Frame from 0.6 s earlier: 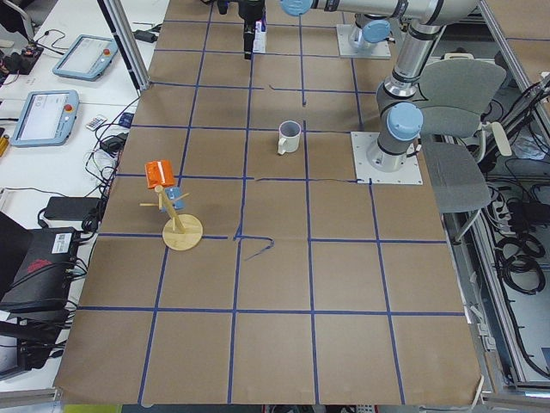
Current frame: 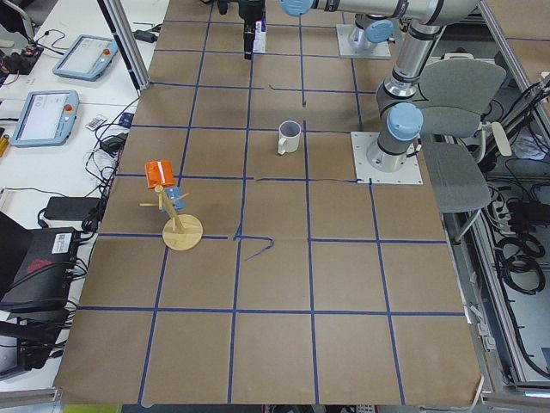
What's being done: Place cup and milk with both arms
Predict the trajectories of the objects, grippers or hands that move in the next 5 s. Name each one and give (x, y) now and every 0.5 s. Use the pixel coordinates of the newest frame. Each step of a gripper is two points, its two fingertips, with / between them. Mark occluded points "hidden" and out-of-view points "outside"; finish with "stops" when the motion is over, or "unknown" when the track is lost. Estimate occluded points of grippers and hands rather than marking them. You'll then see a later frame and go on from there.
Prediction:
white mug: (290, 138) (290, 138) (290, 138) (290, 138) (290, 138) (290, 138) (290, 138) (289, 135) (289, 129) (290, 117) (292, 101)
left gripper: (247, 59)/(248, 55) (248, 59)/(248, 55) (248, 59)/(248, 55) (249, 60)/(249, 56) (249, 61)/(249, 57) (261, 81)/(261, 77) (279, 112)/(278, 107) (290, 129)/(289, 124) (288, 122)/(286, 118) (288, 109)/(285, 107) (288, 92)/(284, 91)

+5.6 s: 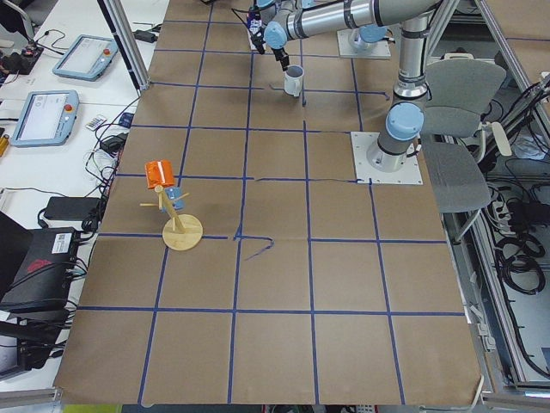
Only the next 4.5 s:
blue and white milk carton: (257, 27) (267, 36) (276, 45) (283, 51) (285, 54) (287, 58) stops
left gripper: (288, 71)/(284, 71) (280, 64)/(277, 62) (271, 57)/(270, 54) (266, 53)/(266, 49) stops
right gripper: (254, 16)/(257, 12) (266, 25)/(267, 21) (277, 34)/(277, 29) (285, 41)/(285, 35) (287, 43)/(287, 37) (290, 45)/(290, 39) (291, 46)/(291, 40) outside outside outside

